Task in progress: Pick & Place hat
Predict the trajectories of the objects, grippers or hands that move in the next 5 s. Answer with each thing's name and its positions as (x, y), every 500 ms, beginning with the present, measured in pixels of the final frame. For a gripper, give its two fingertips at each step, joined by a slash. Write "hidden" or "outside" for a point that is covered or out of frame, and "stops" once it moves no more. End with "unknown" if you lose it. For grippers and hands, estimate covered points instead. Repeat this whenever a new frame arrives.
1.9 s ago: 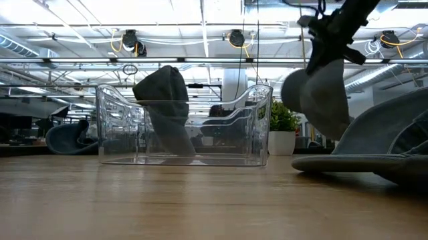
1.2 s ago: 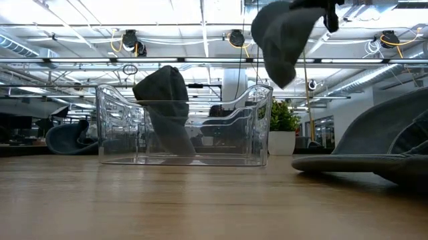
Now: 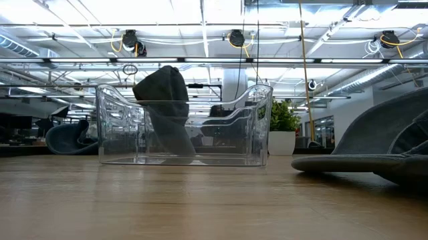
dark gray baseball cap: hidden hidden hidden hidden hidden hidden hidden hidden hidden (188, 1) (176, 4)

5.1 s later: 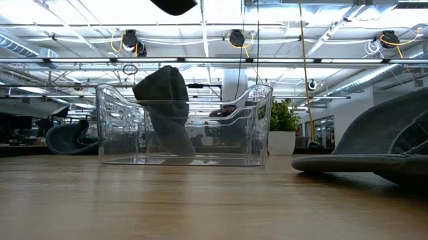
dark gray baseball cap: (174, 5) (176, 9) (181, 21) (191, 42) (199, 64) (198, 80) (191, 88) (189, 97) (187, 106) (187, 110) (187, 110)
robot's left gripper: outside outside outside (203, 2)/(203, 2) (211, 30)/(211, 30) (207, 41)/(207, 41) (200, 49)/(200, 49) (197, 65)/(197, 65) (193, 80)/(193, 80) (193, 75)/(199, 68) (187, 44)/(196, 27)

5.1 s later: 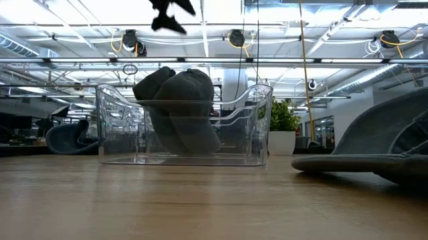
robot's left gripper: (186, 33)/(194, 14) outside outside outside outside outside outside outside outside outside outside
robot's right gripper: outside outside outside outside outside outside outside outside/(348, 10) (339, 24)/(367, 47) (358, 44)/(388, 71) (378, 90)/(413, 116)

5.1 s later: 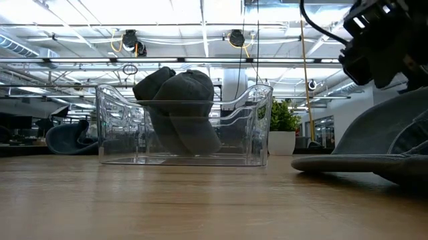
dark gray baseball cap: (381, 143) (381, 143) (381, 143) (379, 142) (362, 99) (334, 18) hidden hidden hidden hidden hidden
clear plastic bin: (184, 128) (184, 128) (184, 128) (184, 128) (179, 128) (169, 129) stops
robot's right gripper: (376, 93)/(411, 120) (375, 101)/(410, 130) (383, 101)/(420, 131) (406, 119)/(421, 130) (379, 97)/(380, 97) (329, 16)/(329, 16) outside outside outside outside outside

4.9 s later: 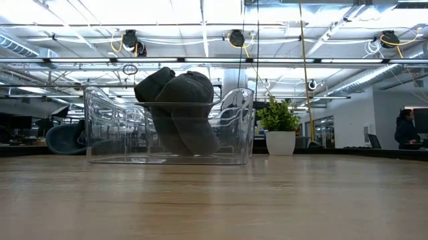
dark gray baseball cap: hidden hidden hidden hidden hidden hidden (135, 7) (142, 7) (189, 11) (198, 23) (202, 61)
robot's left gripper: outside outside outside outside outside outside outside outside outside outside (227, 21)/(227, 21)

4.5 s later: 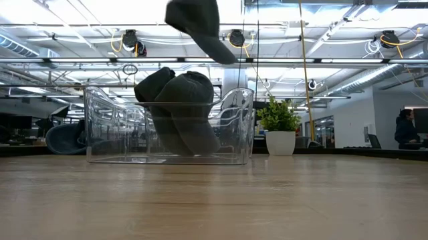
dark gray baseball cap: (198, 23) (202, 61) (207, 94) (215, 110) stops
robot's left gripper: outside (227, 21)/(227, 21) (222, 53)/(223, 53) (230, 73)/(230, 72) (231, 73)/(233, 71) (216, 56)/(225, 44) (207, 14)/outside outside outside outside outside

